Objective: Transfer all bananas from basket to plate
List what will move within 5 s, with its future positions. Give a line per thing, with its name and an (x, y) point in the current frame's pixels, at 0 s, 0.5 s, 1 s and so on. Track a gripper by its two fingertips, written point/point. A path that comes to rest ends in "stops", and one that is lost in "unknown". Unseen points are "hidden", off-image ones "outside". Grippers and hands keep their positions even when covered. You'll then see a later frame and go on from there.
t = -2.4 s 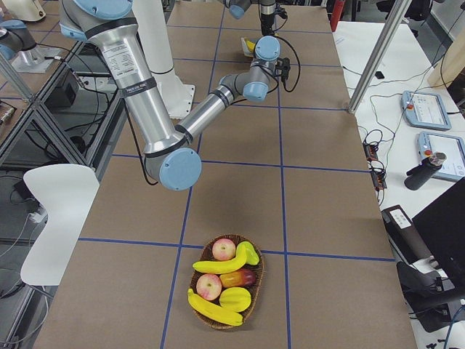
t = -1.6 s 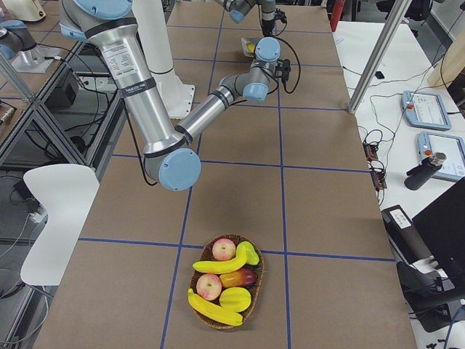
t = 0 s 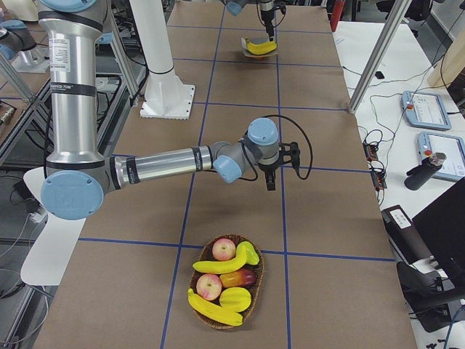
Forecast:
robot's left gripper: (267, 31)/(270, 40) (267, 32)/(270, 40) (266, 33)/(269, 41) (265, 34)/(269, 42) (264, 35)/(267, 43) (264, 36)/(267, 45) (263, 37)/(266, 45) (262, 39)/(265, 47) stops
robot's right gripper: (270, 169)/(272, 191) (257, 214)/(262, 237) (249, 239)/(255, 262) (242, 240)/(249, 264) (232, 245)/(241, 268) (234, 246)/(244, 268) (233, 245)/(244, 266) (233, 244)/(244, 264) (234, 248)/(243, 264) stops

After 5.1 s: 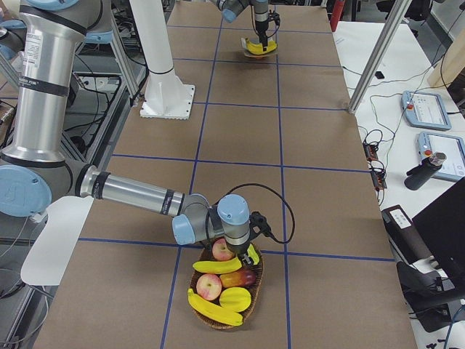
yellow banana: (222, 264) (222, 264) (223, 263) (224, 262) (225, 260) (232, 245) (241, 224) (250, 196) (260, 158) (269, 120) (254, 93)
robot's left gripper: (260, 41)/(263, 49) (260, 41)/(263, 50) (260, 42)/(263, 50) (260, 42)/(263, 50) (260, 42)/(263, 50) (260, 42)/(262, 51) (260, 43)/(263, 51) (264, 45)/(266, 52) (261, 52)/(263, 58) (252, 59)/(252, 61) (246, 58)/(248, 56)
robot's right gripper: (236, 251)/(245, 264) (238, 253)/(246, 266) (238, 254)/(245, 265) (239, 254)/(244, 263) (241, 250)/(247, 259) (245, 246)/(250, 256) (257, 218)/(261, 228) (279, 182)/(283, 192) (286, 145)/(288, 154) (279, 108)/(282, 116) (268, 86)/(269, 94)

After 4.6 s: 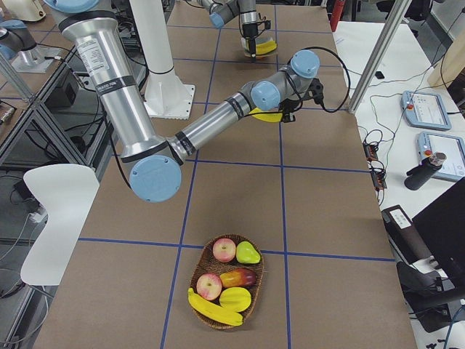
yellow banana: (270, 116) (252, 90) (242, 76) (238, 71) (233, 65) (233, 65) (233, 65) (232, 65) (232, 64) (238, 63) (246, 61)
robot's left gripper: (250, 60)/(251, 61) (246, 58)/(248, 55) (239, 56)/(242, 50) (233, 59)/(236, 53) (229, 67)/(232, 61) (229, 70)/(233, 65) (229, 72)/(233, 67) (229, 73)/(232, 70) (229, 73)/(231, 71) (229, 73)/(231, 72) (236, 75)/(238, 74)
robot's right gripper: (278, 104)/(280, 113) (267, 85)/(268, 93) (257, 73)/(259, 81) (253, 67)/(255, 75) (252, 64)/(254, 72) (251, 63)/(253, 71) (251, 63)/(253, 71) (251, 63)/(253, 71) (251, 61)/(254, 72) (251, 53)/(255, 72) (258, 51)/(260, 71)

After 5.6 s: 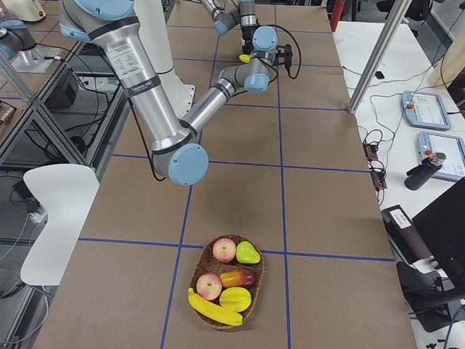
yellow banana: (255, 59) (259, 53) (262, 47) (263, 46) (262, 46) (261, 50) stops
robot's left gripper: (249, 64)/(253, 64) (252, 55)/(256, 55) (254, 52)/(258, 52) (255, 47)/(259, 48) (255, 47)/(258, 48) (255, 48)/(258, 49) (253, 45)/(260, 47) (258, 39)/(265, 39) (268, 27)/(276, 25) (277, 24)/(284, 22) (280, 21)/(285, 24)
robot's right gripper: (265, 61)/(265, 80) (267, 67)/(267, 86) (268, 69)/(267, 89) (268, 70)/(267, 89) (268, 70)/(268, 90) (268, 71)/(268, 90) (269, 72)/(269, 91) (278, 74)/(277, 94) (289, 102)/(288, 122) (289, 151)/(291, 173) (272, 203)/(274, 226)

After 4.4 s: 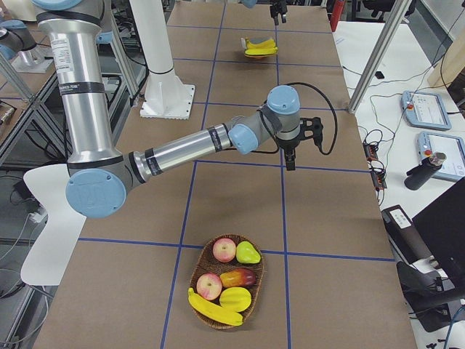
robot's left gripper: (276, 25)/(283, 22) (280, 21)/(285, 23) (278, 24)/(282, 28) (275, 28)/(279, 32) (275, 30)/(278, 35) (275, 31)/(277, 35) (274, 32)/(276, 37) (273, 33)/(276, 38) (273, 34)/(275, 39) stops
robot's right gripper: (290, 143)/(291, 165) (277, 194)/(280, 217) (242, 241)/(242, 266) (232, 266)/(231, 293) (247, 290)/(244, 318) (250, 300)/(243, 326) (248, 304)/(240, 330) (245, 303)/(238, 326) (242, 303)/(235, 324) (240, 305)/(234, 325) (235, 311)/(231, 327)

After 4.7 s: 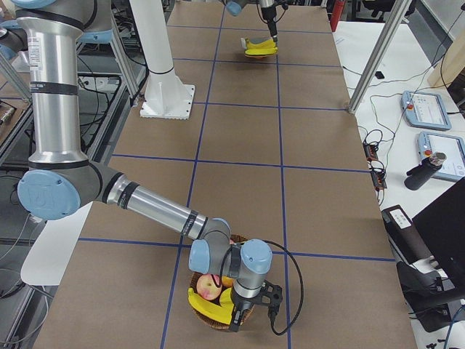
long yellow banana: (213, 310) (212, 311) (212, 311) (212, 311) (211, 311) (210, 312) (211, 312) (211, 311) (240, 274) (273, 232) (304, 191)
robot's right gripper: (238, 306)/(233, 326) (234, 313)/(229, 328) (234, 313)/(230, 329) (233, 314)/(228, 330) (231, 314)/(226, 331) (229, 314)/(225, 329) (230, 314)/(227, 326) (233, 312)/(230, 324) (236, 310)/(234, 323) (283, 271)/(282, 284) (323, 196)/(323, 205)

